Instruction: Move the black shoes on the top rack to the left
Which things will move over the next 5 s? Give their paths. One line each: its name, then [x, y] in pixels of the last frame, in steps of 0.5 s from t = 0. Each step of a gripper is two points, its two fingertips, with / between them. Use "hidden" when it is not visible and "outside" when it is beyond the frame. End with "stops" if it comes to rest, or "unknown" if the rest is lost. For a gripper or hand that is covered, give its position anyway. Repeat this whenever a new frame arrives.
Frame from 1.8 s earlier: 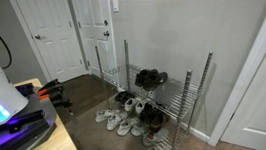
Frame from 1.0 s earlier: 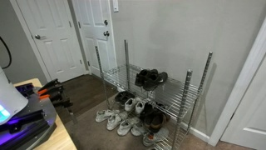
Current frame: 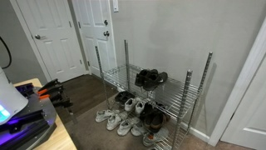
gripper: outside outside [124, 8]/[113, 14] [135, 24]/[125, 28] [142, 30]/[133, 35] [143, 33]/[134, 38] [143, 37]/[134, 40] [140, 58]/[133, 57] [141, 67]/[134, 64] [140, 70]/[133, 66] [140, 70]/[133, 66]

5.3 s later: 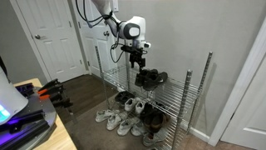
black sneaker with white logo: [155, 81] [155, 81] [155, 81] [155, 81] [155, 81] [154, 79] [153, 77] [152, 74] [149, 70] [146, 66] [132, 67]
black sneaker: [145, 78] [145, 78] [145, 78] [145, 78] [145, 77] [144, 75] [143, 73] [142, 70] [140, 67] [137, 63] [123, 64]
gripper: [140, 72]/[133, 68] [145, 75]/[138, 71] [148, 75]/[141, 72] [148, 78]/[141, 75] [148, 80]/[142, 77] [148, 80]/[145, 78] [147, 79]/[146, 78] [146, 71]/[144, 70] [145, 65]/[144, 65] [140, 64]/[138, 64] [127, 65]/[125, 65]

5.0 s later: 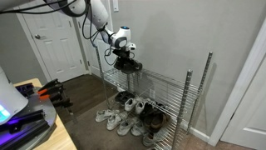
black sneaker with white logo: [132, 67] [126, 70] [124, 71] stops
black sneaker: [123, 64] [116, 67] [115, 68] [114, 70] stops
gripper: [127, 65]/[125, 65] [120, 68]/[119, 68] [118, 68]/[117, 67] [118, 69]/[115, 67] [121, 68]/[115, 63] [125, 64]/[119, 59] [130, 60]/[124, 54] [143, 61]/[136, 56] [146, 64]/[139, 60] [144, 65]/[137, 61] [144, 65]/[137, 61]

